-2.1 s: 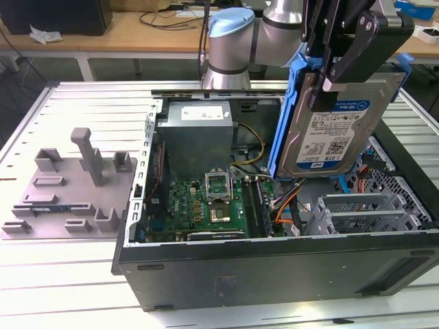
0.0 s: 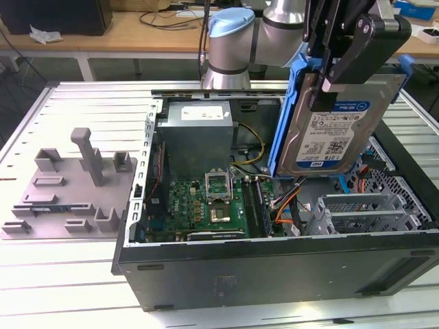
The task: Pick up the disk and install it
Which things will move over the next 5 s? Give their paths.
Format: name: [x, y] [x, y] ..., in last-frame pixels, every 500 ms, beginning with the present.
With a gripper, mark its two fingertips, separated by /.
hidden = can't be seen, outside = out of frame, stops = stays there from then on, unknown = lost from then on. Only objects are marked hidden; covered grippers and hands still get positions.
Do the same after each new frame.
hard disk in blue caddy: [331, 123] [336, 123] [342, 124] [347, 125] [354, 126] [365, 126] [379, 127] [389, 128] [398, 128] [402, 128] [403, 128]
gripper: [307, 91]/[315, 106] [311, 92]/[319, 107] [316, 93]/[324, 108] [323, 94]/[331, 109] [330, 95]/[339, 110] [343, 96]/[353, 112] [358, 97]/[369, 112] [372, 97]/[383, 112] [380, 97]/[392, 112] stops

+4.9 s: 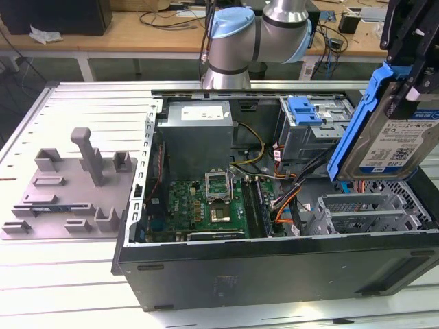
hard disk in blue caddy: [403, 128] [403, 128] [403, 129] [404, 130] [404, 131] [405, 132] [405, 134] [405, 137] [405, 139] [405, 141] [404, 143]
gripper: [383, 97]/[395, 112] [382, 97]/[395, 113] [383, 98]/[395, 113] [384, 99]/[396, 114] [384, 99]/[397, 115] [384, 101]/[397, 116] [384, 103]/[397, 118] [385, 106]/[398, 122] [384, 108]/[397, 124] [383, 111]/[396, 127] [383, 113]/[395, 129]

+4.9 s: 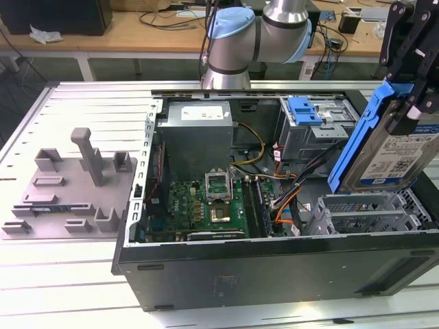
hard disk in blue caddy: [404, 143] [403, 144] [402, 146] [401, 147] [400, 149] [399, 150] [399, 151] [398, 153] [397, 154] [397, 156] [396, 157]
gripper: [383, 113]/[396, 129] [382, 114]/[395, 130] [381, 116]/[393, 133] [380, 118]/[392, 134] [379, 120]/[391, 136] [379, 121]/[391, 138] [378, 123]/[390, 139] [378, 125]/[390, 141] [378, 127]/[390, 143] [377, 129]/[389, 145] [377, 130]/[388, 147]

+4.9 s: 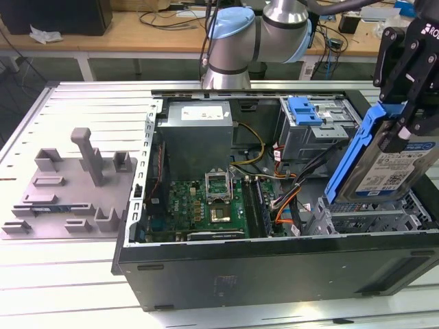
hard disk in blue caddy: [396, 157] [395, 159] [394, 161] [392, 163] [390, 165] [388, 167] [386, 170] [383, 172] [381, 175] [379, 177] [376, 180]
gripper: [377, 130]/[389, 147] [377, 132]/[389, 149] [377, 134]/[388, 151] [375, 137]/[386, 154] [374, 140]/[385, 156] [373, 142]/[384, 159] [371, 146]/[382, 162] [370, 148]/[380, 165] [368, 151]/[378, 168] [367, 154]/[377, 170] [366, 156]/[375, 173]

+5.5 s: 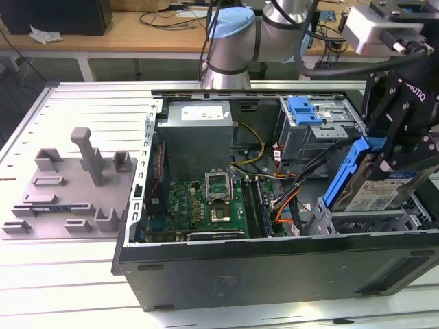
hard disk in blue caddy: [373, 184] [370, 187] [366, 192] [360, 202] [354, 212] [348, 222] [344, 228] stops
gripper: [364, 160]/[373, 176] [362, 162]/[371, 179] [361, 165]/[370, 181] [360, 166]/[369, 182] [359, 164]/[370, 185] [358, 160]/[372, 189] [357, 160]/[372, 189] [357, 160]/[372, 189] [357, 160]/[372, 189] [354, 154]/[368, 181] [352, 153]/[367, 178]

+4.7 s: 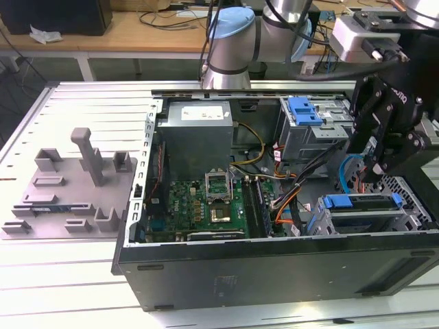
gripper: [353, 152]/[367, 179] [351, 152]/[366, 176] [348, 143]/[362, 165] [347, 137]/[361, 158] [355, 131]/[369, 151] [364, 128]/[378, 147] [371, 127]/[386, 146] [377, 129]/[389, 145] [382, 131]/[392, 144] [385, 132]/[395, 145] [386, 136]/[395, 148]

